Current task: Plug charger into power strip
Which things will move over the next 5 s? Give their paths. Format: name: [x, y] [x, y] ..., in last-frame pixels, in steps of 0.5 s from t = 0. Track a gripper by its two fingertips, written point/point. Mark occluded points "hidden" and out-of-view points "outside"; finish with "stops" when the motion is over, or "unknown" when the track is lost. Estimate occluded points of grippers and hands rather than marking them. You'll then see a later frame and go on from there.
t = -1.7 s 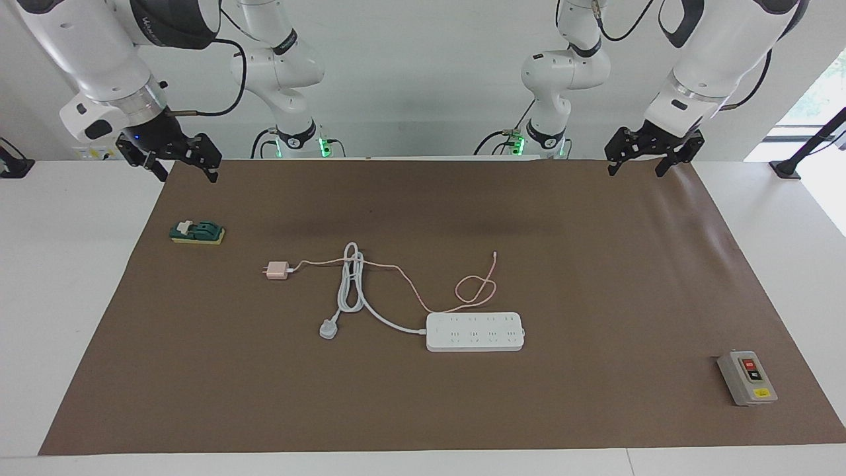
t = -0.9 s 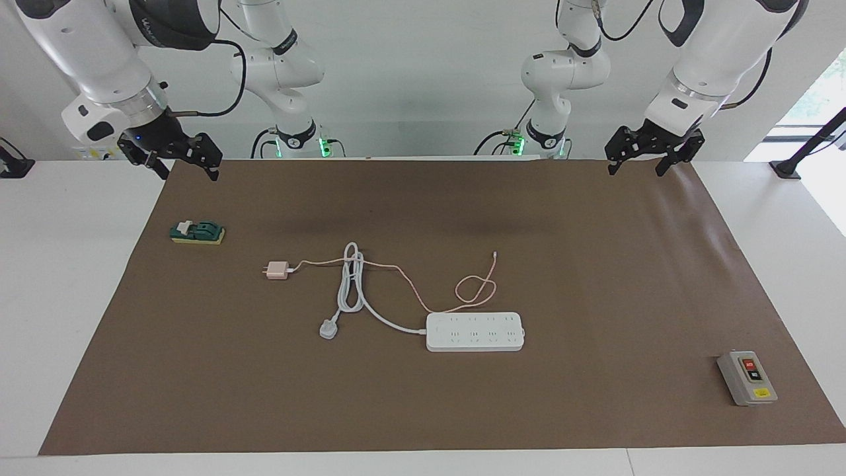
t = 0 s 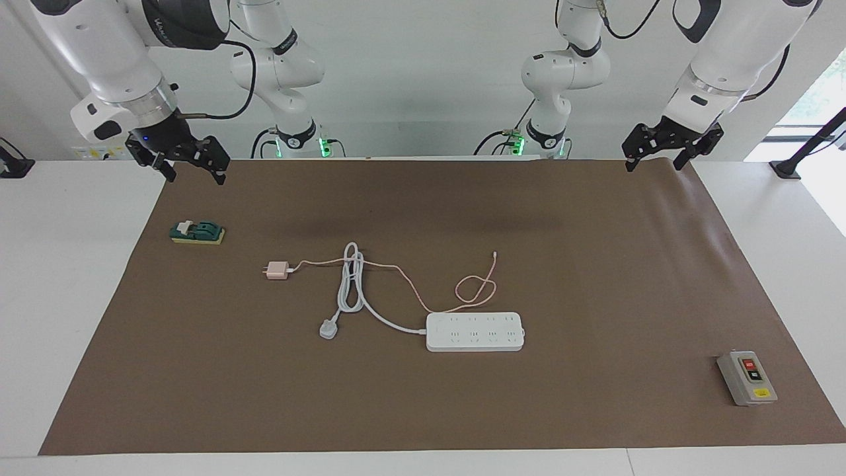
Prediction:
robot's left gripper: [632, 167]/[676, 165] [624, 169]/[667, 167] [600, 180]/[639, 184] [585, 214]/[604, 226] [561, 238]/[561, 256] [549, 242]/[543, 262] [528, 238]/[520, 260] [517, 233]/[510, 253] [496, 232]/[490, 252] [482, 236]/[476, 253] [477, 237]/[471, 253]
robot's right gripper: [175, 178]/[220, 181] [204, 181]/[231, 205] [230, 216]/[232, 251] [254, 237]/[249, 272] [269, 239]/[270, 271] [266, 244]/[267, 275] [267, 246]/[268, 276] [266, 251]/[266, 280] [266, 252]/[266, 282] [273, 253]/[273, 282] [274, 253]/[274, 282]

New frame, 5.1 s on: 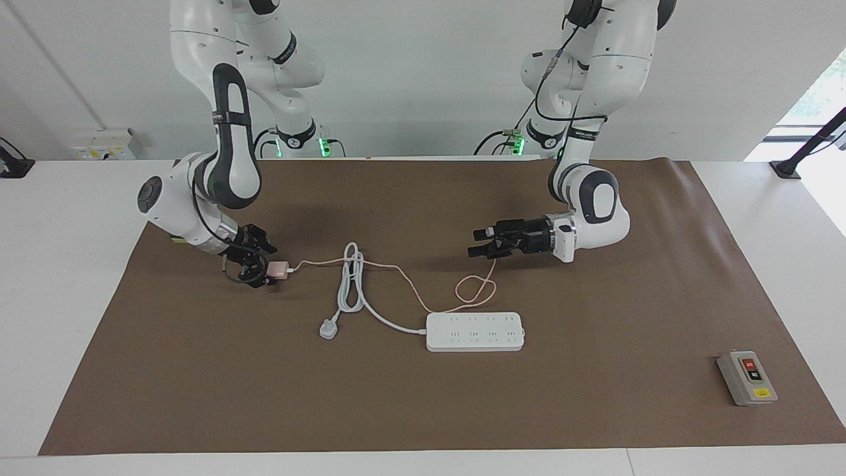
pink charger with cable: [276, 270] [289, 269] [303, 268] [343, 258] [384, 245] [418, 241] [435, 253] [439, 262] stops
robot's left gripper: [477, 237]/[471, 253] [476, 235]/[470, 253] [474, 234]/[468, 253] [474, 235]/[468, 254] [474, 237]/[468, 256] [475, 238]/[469, 258] [477, 243]/[472, 263] [472, 242]/[469, 263] [467, 241]/[464, 262] [464, 246]/[462, 267] [458, 256]/[455, 276]
robot's right gripper: [274, 253]/[274, 282] [276, 263]/[276, 278] [302, 264]/[301, 280] [340, 254]/[340, 271] [380, 241]/[380, 258] [418, 229]/[419, 246] [429, 249]/[430, 266] [433, 258]/[434, 275] stops

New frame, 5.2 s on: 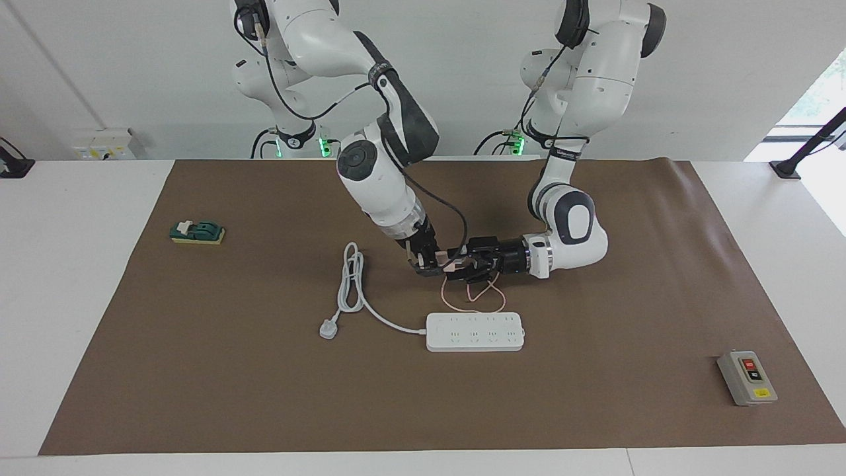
pink charger with cable: [444, 260] [444, 260] [443, 262] [443, 262] [443, 263] [443, 263] [445, 263] [449, 264] [468, 257] [524, 234] [584, 207]
robot's left gripper: [451, 255]/[449, 276] [449, 256]/[447, 276] [455, 255]/[452, 275] [453, 253]/[451, 273] [453, 252]/[450, 272] [447, 257]/[446, 268] [447, 260]/[446, 267] [455, 263]/[454, 270] [462, 255]/[462, 262] [506, 235]/[509, 241] [594, 199]/[602, 199]
robot's right gripper: [437, 256]/[438, 273] [437, 256]/[438, 273] [436, 257]/[437, 274] [436, 257]/[437, 274] [435, 258]/[436, 274] [435, 258]/[436, 274] [436, 257]/[437, 274] [425, 250]/[426, 284] [398, 249]/[402, 283] [317, 227]/[336, 256] [234, 211]/[270, 225]

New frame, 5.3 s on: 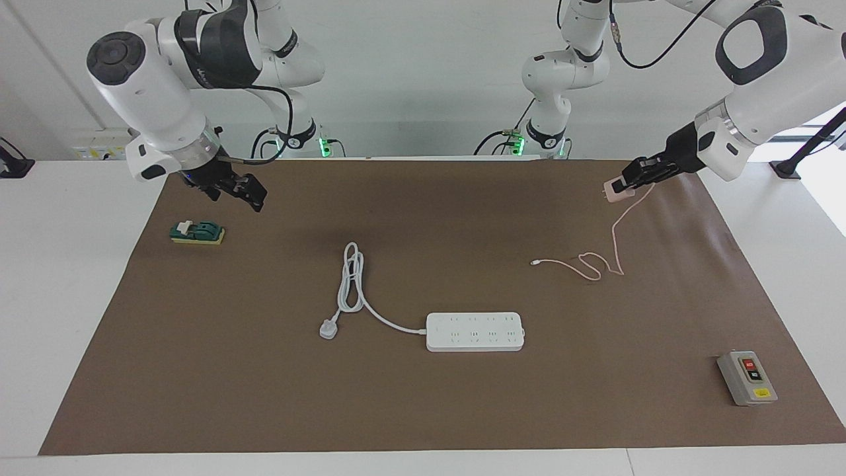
pink charger with cable: [619, 189] [642, 174] [664, 158] [667, 166] [665, 191] [602, 258] [553, 298] [523, 307] [520, 307] [517, 303] [513, 308]
robot's left gripper: [617, 188]/[626, 187] [632, 178]/[643, 177] [662, 154]/[673, 151] [664, 156]/[672, 150] [670, 194]/[671, 184] [605, 267]/[602, 254] [556, 306]/[554, 294] [528, 313]/[526, 301] [525, 316]/[522, 305] [523, 306]/[520, 295] [518, 313]/[515, 302]
robot's right gripper: [218, 197]/[258, 208] [186, 185]/[230, 192] [184, 183]/[227, 190] [182, 174]/[226, 181] stops

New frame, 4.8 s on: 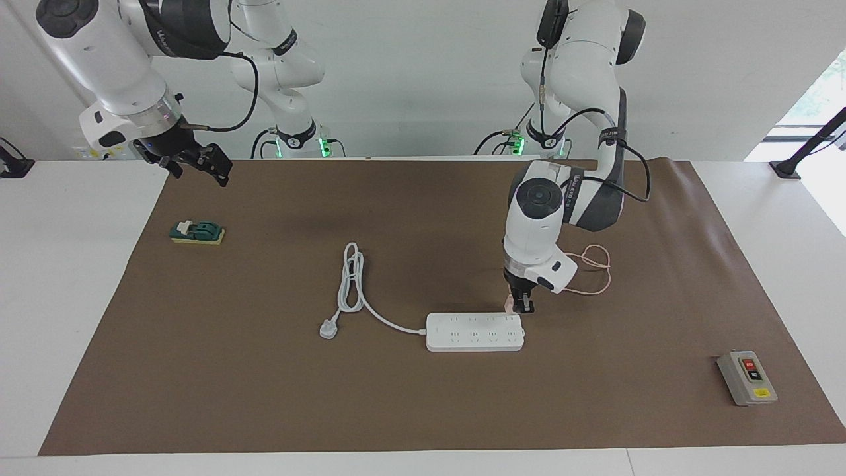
robot's left gripper: [518, 309]/[515, 298] [518, 315]/[515, 303] [514, 316]/[512, 304] [513, 318]/[511, 306] [512, 318]/[510, 307] [512, 319]/[511, 308] [523, 326]/[520, 299] [573, 303]/[571, 266] [704, 240]/[723, 212] [716, 180]/[751, 163] [687, 173]/[727, 162]

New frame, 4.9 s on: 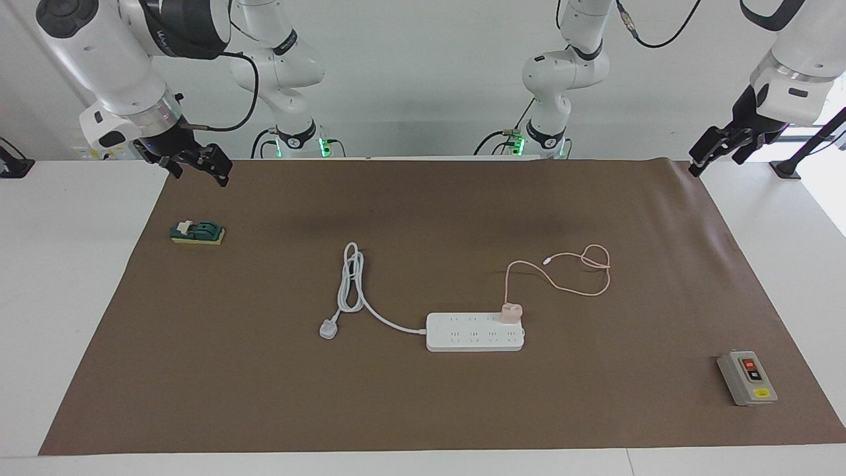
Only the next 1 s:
robot's left gripper: [697, 171]/[736, 159] [632, 182]/[673, 177] [619, 189]/[663, 188]

